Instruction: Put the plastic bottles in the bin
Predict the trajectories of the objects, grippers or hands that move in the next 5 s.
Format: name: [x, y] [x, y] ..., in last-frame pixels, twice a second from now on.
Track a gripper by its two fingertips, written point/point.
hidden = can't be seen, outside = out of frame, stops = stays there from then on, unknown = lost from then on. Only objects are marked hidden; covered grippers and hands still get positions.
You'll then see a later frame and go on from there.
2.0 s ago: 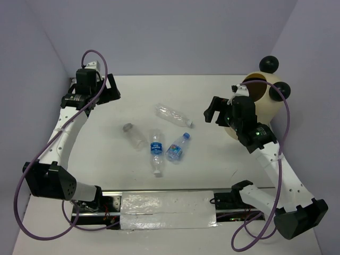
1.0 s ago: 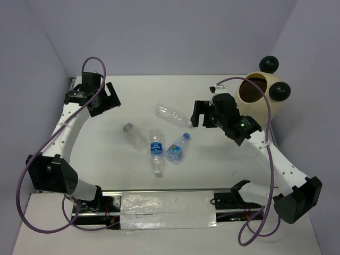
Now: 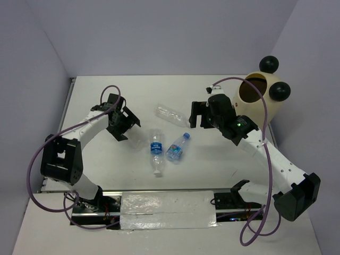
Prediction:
clear wide bottle with grey cap: [135, 137] [135, 135] [134, 123] [144, 98] [153, 103] [158, 106] [158, 107] [163, 104] [186, 90] [210, 79] hidden
robot's left gripper: [127, 138]/[139, 126] [131, 139]/[143, 128] [131, 138]/[142, 130] [140, 99]/[152, 97] [155, 108]/[160, 108] [156, 107]/[160, 108] [156, 108]/[160, 109] [153, 106]/[160, 108] [136, 97]/[145, 99] [132, 95]/[143, 93] [132, 97]/[143, 95]
robot's right gripper: [190, 120]/[209, 119] [189, 120]/[208, 119] [189, 120]/[207, 119] [182, 105]/[200, 103] [162, 87]/[178, 86] [154, 94]/[168, 96] [149, 99]/[161, 100] [153, 98]/[167, 99] [180, 80]/[197, 81] [202, 70]/[221, 69] [217, 67]/[236, 63]

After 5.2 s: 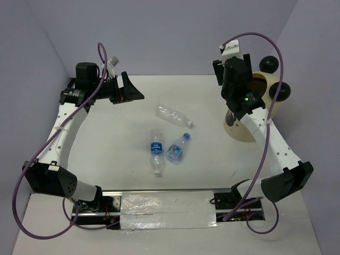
blue-label bottle with white cap: [157, 152] [157, 152] [157, 152] [157, 152] [157, 152] [155, 152] [154, 144] [156, 125] [159, 120] [161, 121] [176, 110]
robot's left gripper: [133, 99]/[144, 96] [133, 99]/[144, 96] [134, 99]/[144, 96] [133, 104]/[145, 100] [139, 136]/[155, 133] [146, 144]/[162, 143] [144, 142]/[156, 142] [157, 113]/[165, 115] [165, 113]/[169, 115] [164, 113]/[169, 115] [159, 109]/[169, 112]
robot's right gripper: [227, 71]/[246, 68] [241, 78]/[260, 76] [243, 79]/[265, 77] [222, 63]/[247, 62] [186, 111]/[206, 109] [186, 108]/[205, 106] [186, 105]/[205, 104] [175, 91]/[194, 90] [165, 95]/[180, 98] [160, 101]/[173, 105] [168, 96]/[180, 99]

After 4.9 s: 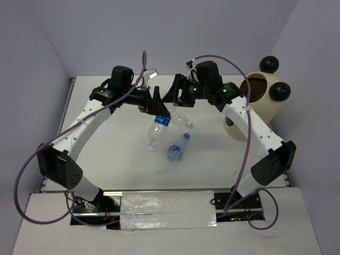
blue-label bottle with white cap: [162, 122] [211, 81] hidden hidden hidden hidden hidden hidden hidden hidden hidden
bluish bottle with blue cap: [177, 148] [177, 148] [177, 148] [177, 148] [177, 148] [177, 148] [177, 148] [177, 146] [177, 144] [177, 137] [179, 115]
robot's left gripper: [162, 112]/[170, 114] [143, 106]/[152, 105] [145, 109]/[153, 106] [145, 110]/[153, 107] [143, 113]/[154, 109] [148, 116]/[162, 112] [166, 132]/[181, 135] [166, 144]/[180, 151] [166, 147]/[180, 154] [170, 139]/[180, 144] [175, 124]/[183, 128]
robot's right gripper: [163, 100]/[173, 104] [212, 63]/[229, 65] [248, 46]/[270, 47] [243, 69]/[262, 68] [248, 54]/[277, 55] [223, 67]/[248, 67] [210, 84]/[232, 84] [209, 86]/[230, 87] [208, 87]/[230, 88] [203, 89]/[223, 89] [187, 93]/[204, 99]

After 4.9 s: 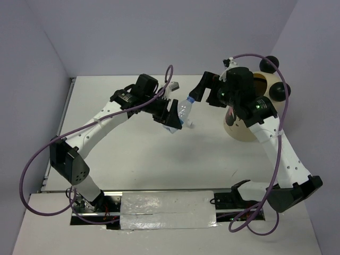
bluish bottle with blue cap: [178, 115] [181, 116] [186, 112] [217, 89] [243, 83] [251, 88] [248, 94] hidden hidden hidden hidden
clear unlabelled bottle with white cap: [174, 116] [174, 116] [174, 116] [174, 116] [174, 116] [174, 116] [174, 116] [174, 116] [174, 116] [176, 112] [183, 103]
robot's left gripper: [173, 123]/[182, 127] [176, 124]/[183, 127] [176, 123]/[185, 127] [169, 122]/[180, 125] [163, 117]/[174, 119] [162, 119]/[173, 120] [157, 109]/[171, 107] [159, 110]/[174, 103] [163, 121]/[175, 110] [169, 119]/[175, 113] [182, 102]/[190, 100]
robot's right gripper: [190, 94]/[208, 98] [184, 93]/[197, 100] [187, 96]/[192, 99] [220, 70]/[228, 73] [246, 59]/[255, 59] [243, 73]/[265, 72] [246, 44]/[274, 47] [222, 74]/[244, 76] [219, 78]/[241, 80] [216, 79]/[238, 81] [208, 77]/[228, 79]

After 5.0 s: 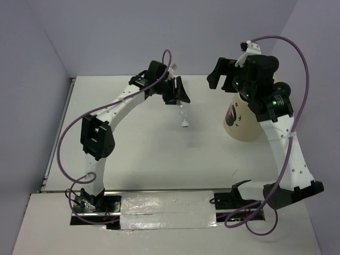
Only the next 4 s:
clear unlabelled bottle with white cap: [183, 103] [184, 107] [184, 109] [184, 110] [191, 106] [222, 83] hidden hidden hidden
robot's left gripper: [181, 104]/[189, 101] [186, 111]/[189, 112] [187, 111]/[189, 111] [187, 111]/[189, 111] [186, 111]/[190, 112] [155, 96]/[162, 95] [151, 100]/[159, 96] stops
robot's right gripper: [209, 77]/[229, 79] [198, 82]/[215, 86] [187, 91]/[200, 97] [183, 92]/[193, 98] [186, 92]/[195, 96] [230, 59]/[245, 61] [244, 56]/[261, 53] [238, 79]/[260, 75] [245, 47]/[274, 47]

